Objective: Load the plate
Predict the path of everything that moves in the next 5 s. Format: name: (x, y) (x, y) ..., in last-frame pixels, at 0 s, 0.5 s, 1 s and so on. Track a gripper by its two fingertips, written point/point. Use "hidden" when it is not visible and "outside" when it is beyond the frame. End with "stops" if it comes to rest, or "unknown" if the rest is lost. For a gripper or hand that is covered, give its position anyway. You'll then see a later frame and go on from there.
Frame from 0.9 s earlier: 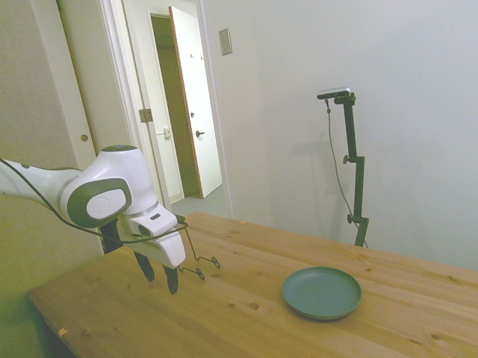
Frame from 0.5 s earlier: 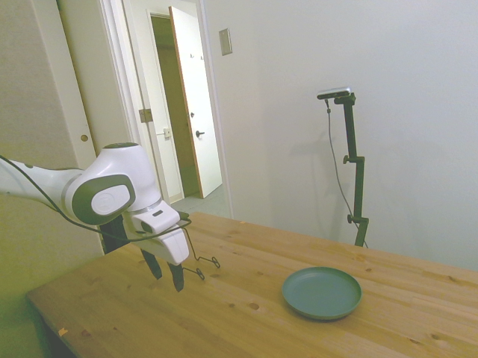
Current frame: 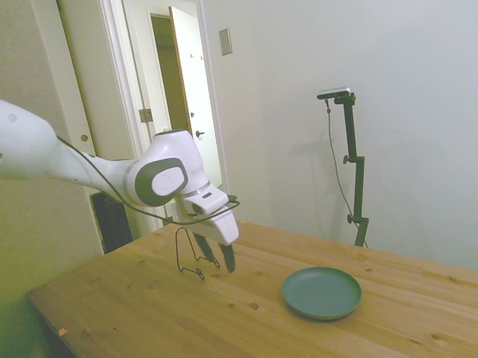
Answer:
green plate: (321, 293) (321, 293) (321, 293) (321, 293) (321, 293) (321, 293) (319, 295) (316, 297) (310, 296) (283, 274) (243, 244)
gripper: (225, 269)/(207, 260) (277, 262)/(258, 253) (286, 268)/(268, 260) (294, 280)/(275, 274) (296, 283)/(277, 277) (295, 285)/(279, 280) (292, 286)/(284, 283) (291, 284)/(291, 284) (285, 274)/(285, 274) (264, 241)/(264, 241) (232, 212)/(232, 212)

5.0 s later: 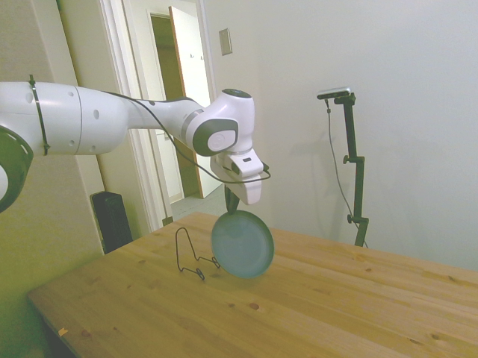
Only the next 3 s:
green plate: (243, 244) (206, 230) (199, 231) (191, 237) (187, 239) stops
gripper: (232, 212)/(232, 212) (202, 198)/(202, 198) (197, 199)/(197, 199) (184, 206)/(184, 206) (181, 207)/(181, 207) (185, 211)/(185, 211) (187, 213)/(185, 210)

